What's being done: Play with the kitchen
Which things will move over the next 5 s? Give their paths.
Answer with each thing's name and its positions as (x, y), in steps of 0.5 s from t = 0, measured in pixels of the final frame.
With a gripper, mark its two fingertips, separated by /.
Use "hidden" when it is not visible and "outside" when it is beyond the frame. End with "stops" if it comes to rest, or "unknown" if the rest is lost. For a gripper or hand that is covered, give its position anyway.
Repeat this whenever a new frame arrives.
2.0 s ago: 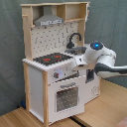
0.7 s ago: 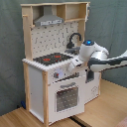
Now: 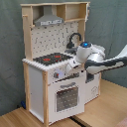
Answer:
white oven door with window: (67, 99) (67, 99) (67, 99) (68, 100) (69, 101) (70, 102) (71, 104) stops
gripper: (73, 75)/(82, 72) (77, 74)/(77, 74) (78, 77)/(78, 77) (77, 82)/(77, 82) (78, 85)/(78, 85) (79, 87)/(79, 87) (81, 89)/(81, 89) (83, 91)/(83, 91) (85, 91)/(85, 91) (81, 88)/(87, 89) (78, 86)/(89, 88)

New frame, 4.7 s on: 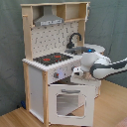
gripper: (78, 88)/(90, 90) (78, 84)/(89, 86) (79, 79)/(91, 81) (81, 73)/(92, 76) (82, 67)/(93, 70) (84, 61)/(96, 63) (87, 56)/(98, 58) (88, 52)/(100, 53) (90, 46)/(102, 47) (95, 38)/(107, 39) (102, 29)/(115, 32)

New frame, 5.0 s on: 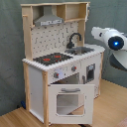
gripper: (102, 29)/(115, 32) (106, 23)/(119, 28) (110, 19)/(122, 25) (115, 14)/(124, 23) (119, 11)/(125, 20) (119, 10)/(125, 21) (118, 10)/(123, 21) (117, 10)/(120, 22) (115, 9)/(118, 21) (114, 7)/(115, 18) (111, 6)/(111, 17)

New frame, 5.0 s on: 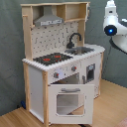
small white microwave door: (88, 12) (88, 12) (88, 12) (88, 12) (88, 12) (88, 12) (88, 12) (87, 12) (84, 12) (81, 12) (79, 12)
gripper: (111, 6)/(111, 17) (111, 7)/(110, 18) (112, 8)/(109, 20) (110, 6)/(106, 17) (104, 6)/(101, 17) (99, 9)/(98, 14) (97, 13)/(97, 13) (91, 13)/(91, 13) (85, 14)/(85, 14) (80, 13)/(80, 13) (76, 13)/(76, 13)

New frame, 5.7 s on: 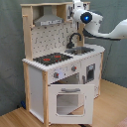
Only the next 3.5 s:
gripper: (72, 12)/(72, 12) (74, 7)/(74, 13) (75, 4)/(76, 15) (75, 3)/(77, 15) (75, 3)/(78, 14) (75, 0)/(80, 10) outside/(81, 8) (71, 1)/(79, 8)

